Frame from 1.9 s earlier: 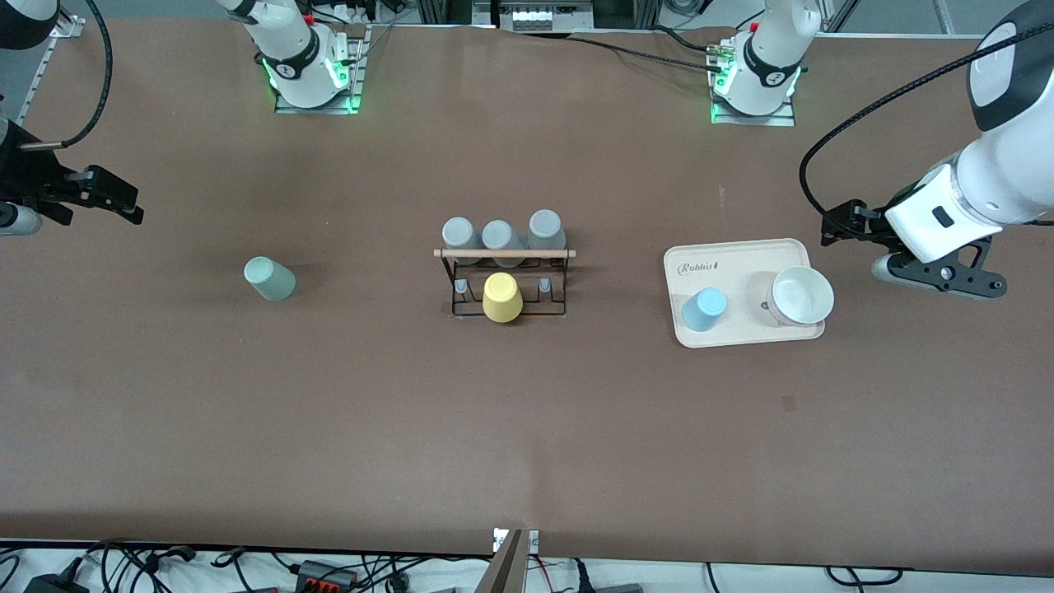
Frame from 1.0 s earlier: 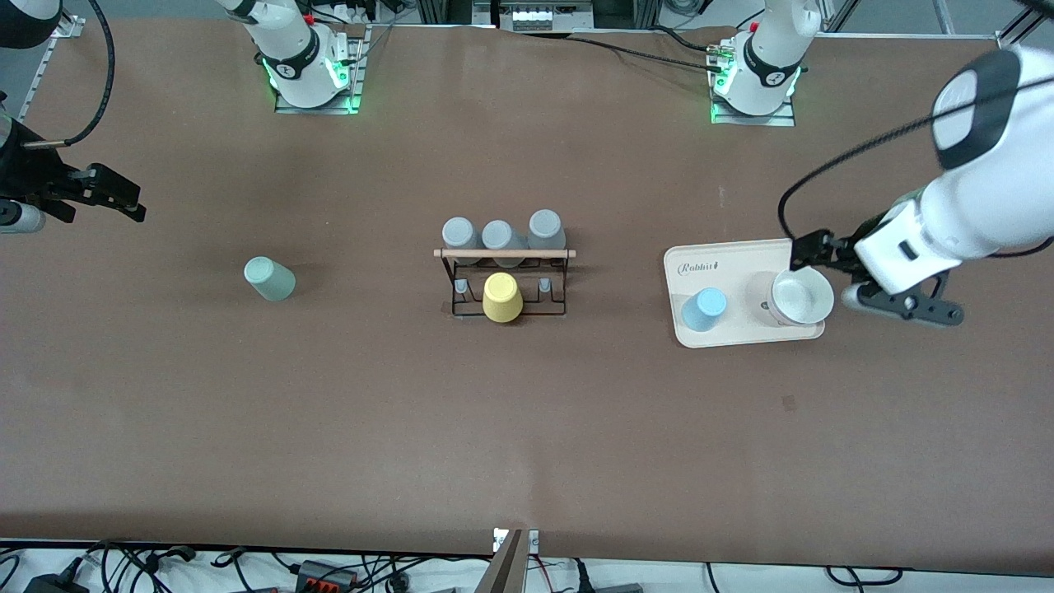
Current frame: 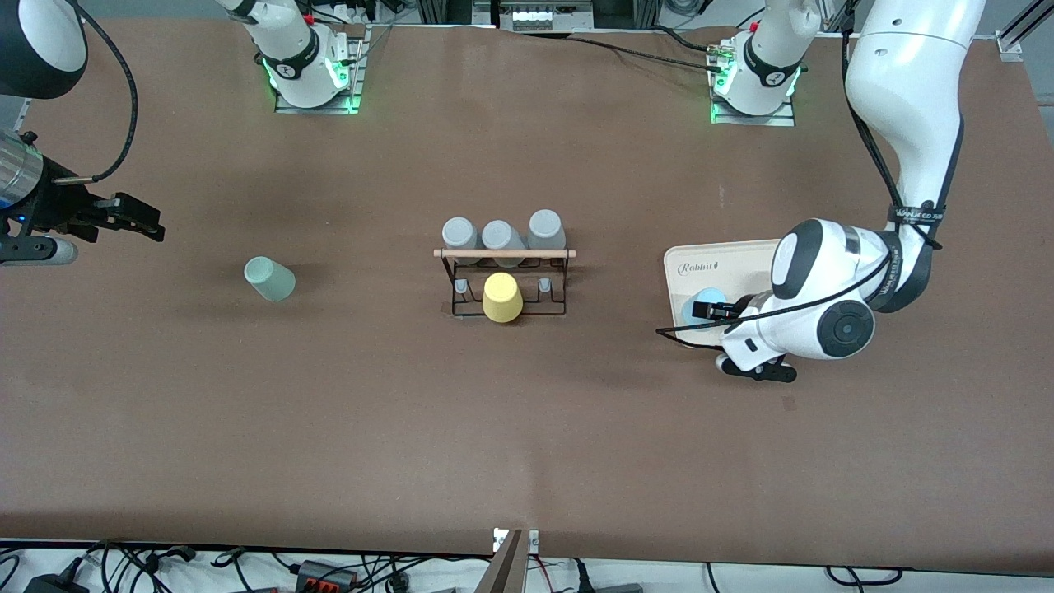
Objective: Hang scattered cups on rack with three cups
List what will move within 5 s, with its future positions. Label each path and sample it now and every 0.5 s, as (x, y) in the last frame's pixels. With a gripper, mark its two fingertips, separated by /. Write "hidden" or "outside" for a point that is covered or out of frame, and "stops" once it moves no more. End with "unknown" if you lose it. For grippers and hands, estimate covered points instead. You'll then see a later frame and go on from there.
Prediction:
blue cup: (703, 310) (703, 310) (703, 310) (703, 314) (666, 306) (601, 287) (570, 289) (558, 289) (552, 287) stops
robot's left gripper: (701, 310)/(745, 317) (692, 302)/(736, 306) (679, 298)/(720, 300) (690, 307)/(720, 308) (670, 287)/(705, 285) (584, 278)/(619, 272) (561, 275)/(595, 268) (544, 281)/(577, 275) (539, 279)/(572, 272) (540, 272)/(573, 266) (529, 275)/(561, 269)

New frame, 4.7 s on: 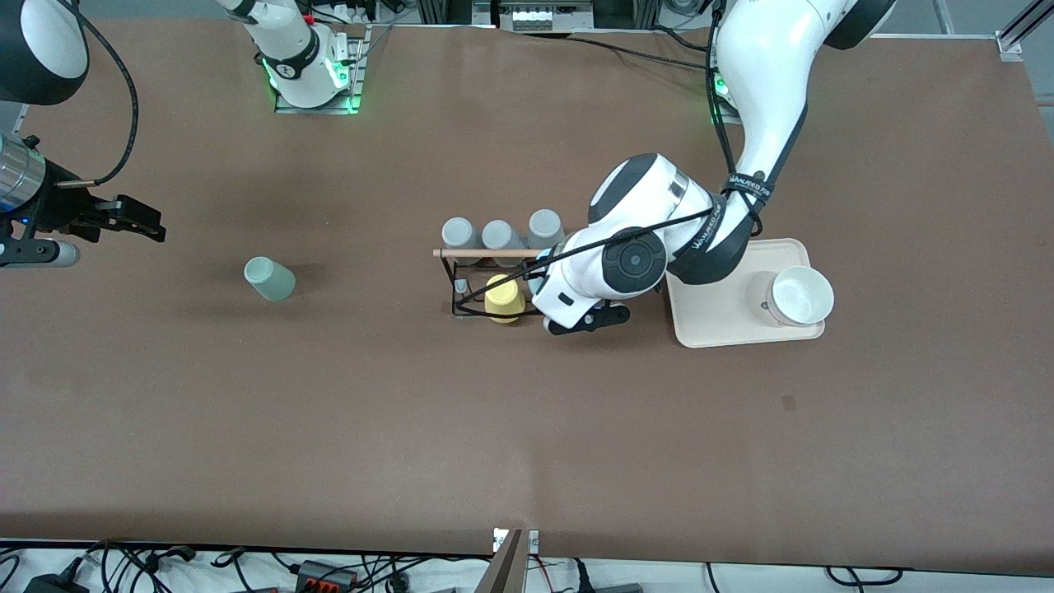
robot's left gripper: (535, 268)/(567, 263) (531, 278)/(563, 273) (536, 283)/(568, 279) (572, 288)/(623, 279) (727, 255)/(785, 237) (786, 233)/(845, 227) (785, 202)/(845, 198) (812, 209)/(875, 203) (826, 210)/(889, 203) (846, 215)/(908, 206) (839, 220)/(901, 212)
robot's right gripper: (100, 236)/(160, 236) (100, 236)/(160, 235) (101, 237)/(160, 237) (101, 236)/(160, 237) (119, 241)/(175, 241) (152, 263)/(204, 263) (192, 273)/(239, 274) (224, 284)/(268, 285) (236, 276)/(279, 277) (241, 274)/(281, 275) (250, 279)/(280, 279)

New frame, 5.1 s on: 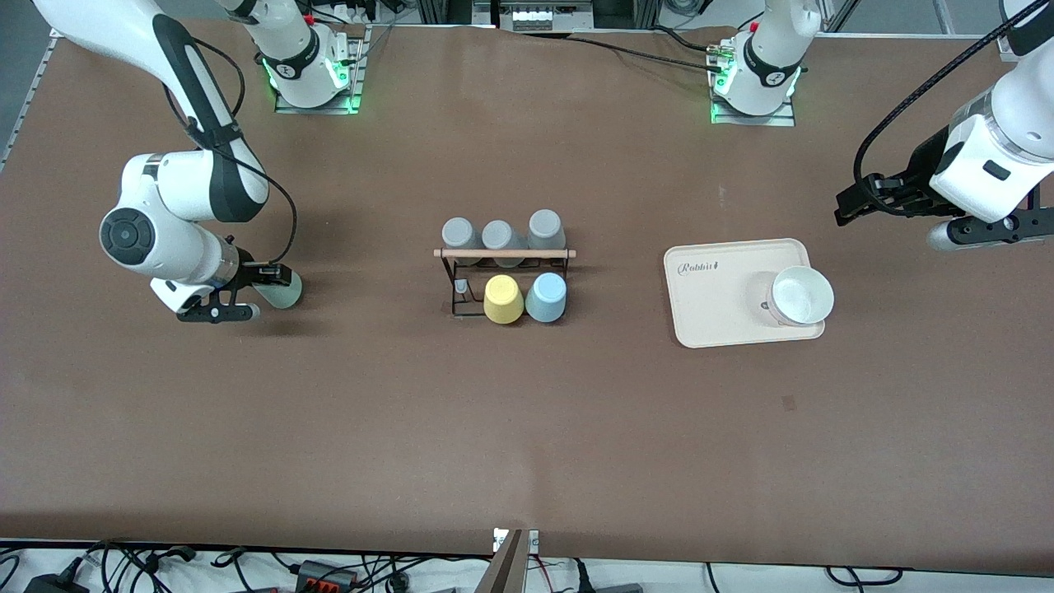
mint green cup: (277, 287) (337, 293) (397, 299) (449, 291) (458, 290) stops
robot's right gripper: (253, 281)/(284, 280) (282, 282)/(318, 276) (367, 287)/(404, 287) (429, 274)/(464, 279) (434, 275)/(468, 280) (440, 278)/(473, 284) (445, 283)/(477, 289) (429, 287)/(477, 299) (333, 296)/(383, 315) (178, 318)/(230, 331) (58, 305)/(123, 308)

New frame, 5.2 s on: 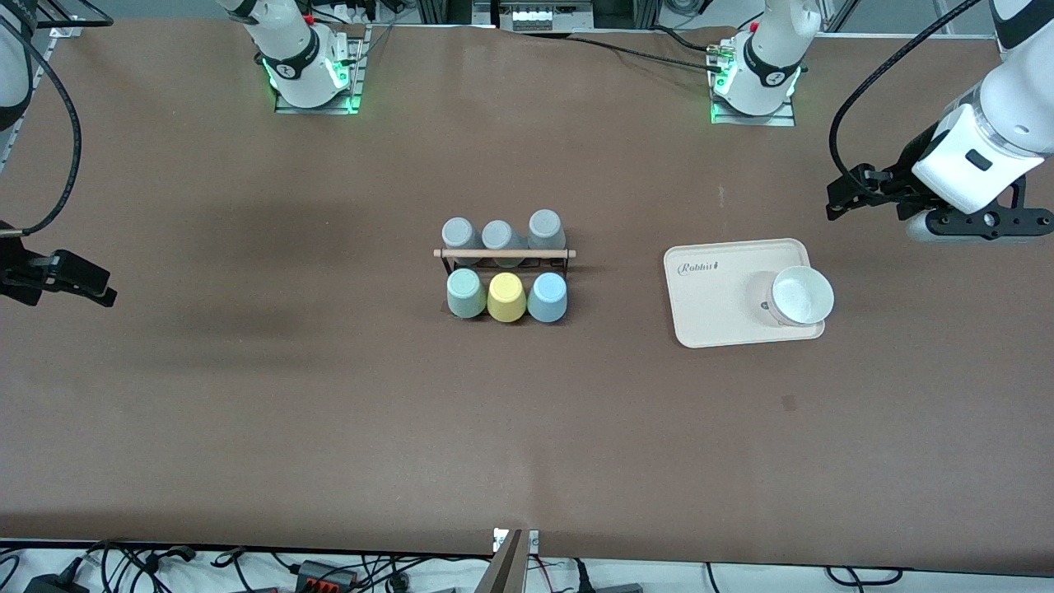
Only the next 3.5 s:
robot's right gripper: (42, 298)/(110, 300) (59, 267)/(124, 268) (72, 244)/(136, 245) (74, 241)/(137, 241) (67, 239)/(131, 240) (68, 238)/(132, 238) (68, 233)/(132, 234) (70, 228)/(134, 228)

